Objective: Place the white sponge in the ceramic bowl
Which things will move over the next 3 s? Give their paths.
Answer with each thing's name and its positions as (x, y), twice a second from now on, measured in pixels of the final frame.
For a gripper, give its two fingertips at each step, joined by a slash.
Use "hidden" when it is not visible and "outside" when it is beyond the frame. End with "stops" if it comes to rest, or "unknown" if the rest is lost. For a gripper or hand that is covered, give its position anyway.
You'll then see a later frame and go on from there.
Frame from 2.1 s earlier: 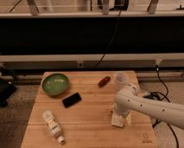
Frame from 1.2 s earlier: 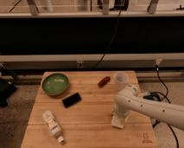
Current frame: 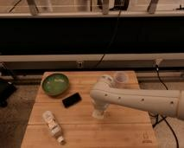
white sponge: (99, 110) (87, 101) (76, 93) (68, 86) (63, 82) (59, 80) (57, 81)
robot's right gripper: (100, 113)/(99, 112) (88, 102)/(87, 102) (76, 97)/(75, 96) (70, 89)/(69, 89) (64, 85)/(63, 85) (66, 84)/(56, 81) (65, 86)/(48, 80)

